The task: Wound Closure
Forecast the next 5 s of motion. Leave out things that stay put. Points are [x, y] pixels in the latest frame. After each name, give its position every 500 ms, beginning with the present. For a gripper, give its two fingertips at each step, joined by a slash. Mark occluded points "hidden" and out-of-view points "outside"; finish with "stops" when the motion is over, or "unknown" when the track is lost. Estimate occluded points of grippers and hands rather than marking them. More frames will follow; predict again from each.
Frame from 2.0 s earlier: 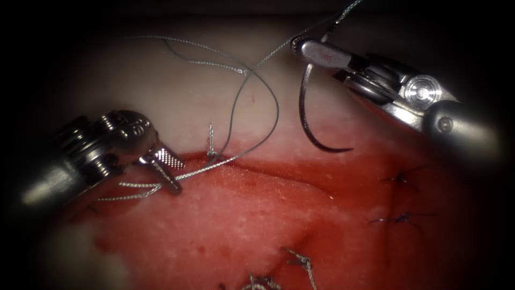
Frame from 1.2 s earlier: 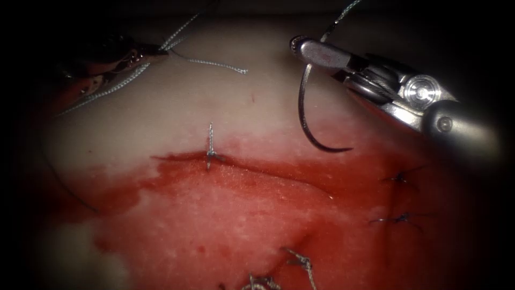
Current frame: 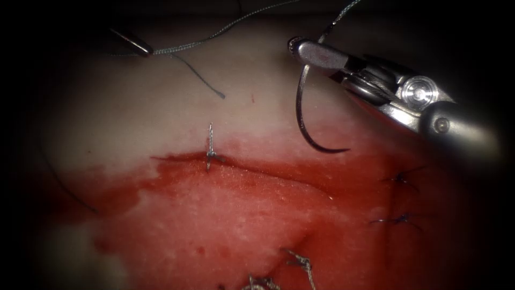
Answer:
curved suture needle: [305, 109] [298, 89] [282, 103] [270, 109] [267, 107] [265, 114] [261, 126] [260, 132] stops
long green suture thread: [221, 31] [221, 34] [246, 40] [266, 46] [275, 51] [279, 60] [282, 72] [282, 77] stops
left gripper: [138, 23]/[150, 52] [223, 99]/[222, 108] [238, 148]/[236, 156] [246, 179]/[243, 187] [243, 184]/[240, 193] [239, 194]/[236, 202] [235, 203]/[232, 211] [238, 199]/[235, 208] [246, 193]/[244, 202] [248, 199]/[245, 208] [248, 207]/[245, 215]
right gripper: [299, 49]/[291, 44] [296, 51]/[299, 40] [275, 68]/[278, 54] [262, 75]/[264, 59] [258, 70]/[262, 55] [252, 77]/[256, 62] [243, 91]/[245, 77] [239, 100]/[240, 85] stops

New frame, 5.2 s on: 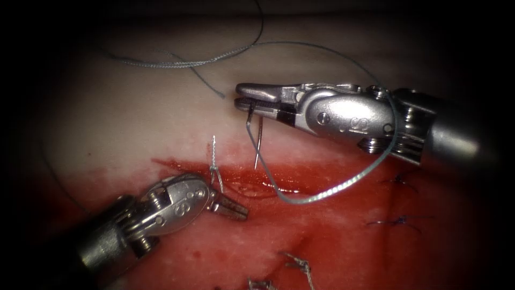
curved suture needle: [257, 135] [251, 139] [250, 140] [246, 146] [246, 154] [248, 152] [249, 151] [247, 154] [244, 160] [243, 166] [239, 176]
long green suture thread: [280, 79] [276, 86] [274, 88] [270, 92] [269, 95] [268, 86] [266, 78] [265, 72] [261, 64] [248, 48] [245, 44]
left gripper: [248, 211]/[245, 219] [247, 208]/[245, 216] [247, 208]/[245, 216] [247, 208]/[244, 216] [245, 208]/[242, 216] [242, 210]/[239, 217] [236, 212]/[233, 219] stops
right gripper: [235, 103]/[237, 89] [226, 113]/[227, 99] [224, 116]/[224, 102] [218, 124]/[218, 110] [217, 132]/[217, 119] [221, 126]/[221, 112] [223, 120]/[225, 106] [223, 119]/[225, 105] [220, 123]/[223, 109] [222, 127]/[226, 116] [220, 147]/[224, 138]

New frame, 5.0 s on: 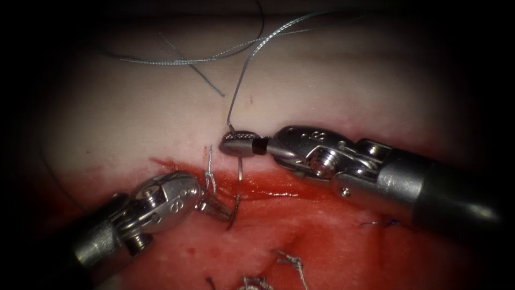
curved suture needle: [239, 176] [246, 166] [248, 153] [250, 150] [253, 147] [252, 149] [248, 155] [240, 145] [217, 116] [192, 89] [156, 42]
long green suture thread: [245, 44] [245, 42] [249, 40] [249, 40] [249, 40] [249, 40] [249, 42] [257, 53] [256, 60] [253, 66] [237, 85]
left gripper: [233, 214]/[230, 222] [239, 166]/[216, 207] [245, 166]/[220, 204] [246, 169]/[223, 205] [246, 172]/[226, 205] [252, 170]/[235, 201] [250, 169]/[246, 178] [242, 137]/[241, 142] [211, 68]/[214, 77] [182, 28]/[188, 39] [143, 2]/[147, 8]
right gripper: [220, 147]/[224, 138] [230, 147]/[233, 143] [233, 130]/[237, 125] [236, 121]/[239, 114] [238, 113]/[241, 104] [237, 122]/[241, 118] [233, 129]/[246, 110] [256, 120]/[268, 101] [247, 125]/[255, 111] [205, 147]/[208, 140] [214, 218]/[212, 212]

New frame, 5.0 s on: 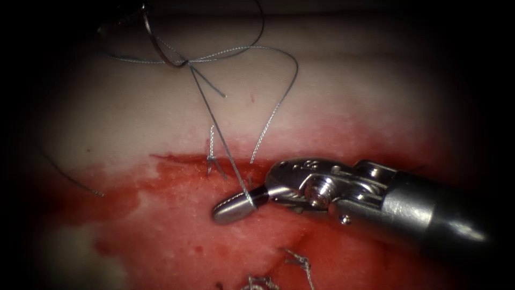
curved suture needle: [156, 42] [141, 4] [148, 22] [149, 84] [134, 164] [64, 193] [117, 168] [129, 171] [120, 192] [118, 196] [118, 196]
long green suture thread: [237, 85] [225, 113] [260, 121] [263, 132] [248, 146] [241, 173] [262, 177] [253, 181] [250, 188] stops
left gripper: [143, 2]/[147, 8] outside [123, 5]/[126, 9] [133, 55]/[133, 60] [131, 127]/[127, 133] [56, 150]/[52, 155] [109, 126]/[105, 132] [118, 130]/[114, 135] [112, 150]/[107, 156] [111, 154]/[106, 160] [112, 154]/[106, 160]
right gripper: [214, 218]/[212, 212] [286, 249]/[284, 244] [340, 221]/[339, 217] [361, 168]/[356, 162] [367, 126]/[354, 118] [401, 199]/[380, 197] [343, 137]/[326, 123] [256, 192]/[250, 164] [288, 194]/[286, 186] [290, 196]/[289, 192] [284, 198]/[283, 194]

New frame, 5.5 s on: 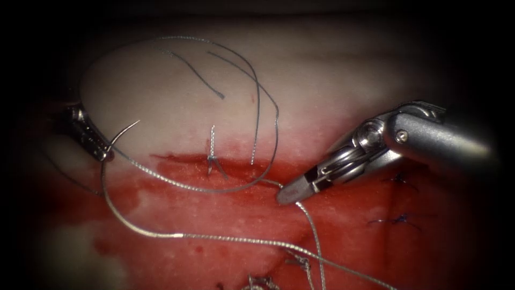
long green suture thread: [245, 189] [251, 189] [256, 189] [257, 189] [257, 190] [259, 189] [275, 185] [309, 182] [336, 179] [336, 180] [336, 185]
right gripper: [278, 201]/[278, 196] outside outside outside [305, 215]/[315, 172] [305, 210]/[309, 184] [324, 189]/[326, 182] outside outside outside [347, 170]/[366, 127]

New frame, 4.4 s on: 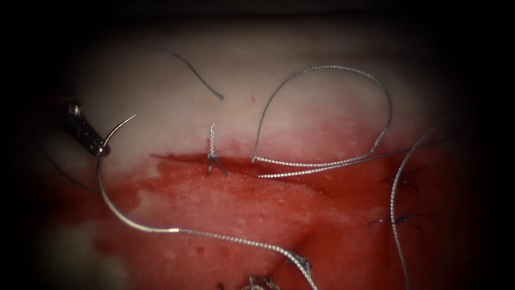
long green suture thread: [336, 179] [336, 184] [335, 189] [333, 194] [332, 195] [332, 194] [336, 189] stops
right gripper: outside [351, 166]/[372, 122] [331, 188]/[343, 143] [310, 205]/[315, 159] [291, 198]/[295, 160] [302, 180]/[303, 172] [359, 159]/[359, 153] [415, 137]/[414, 132] [447, 122]/[446, 118] outside outside

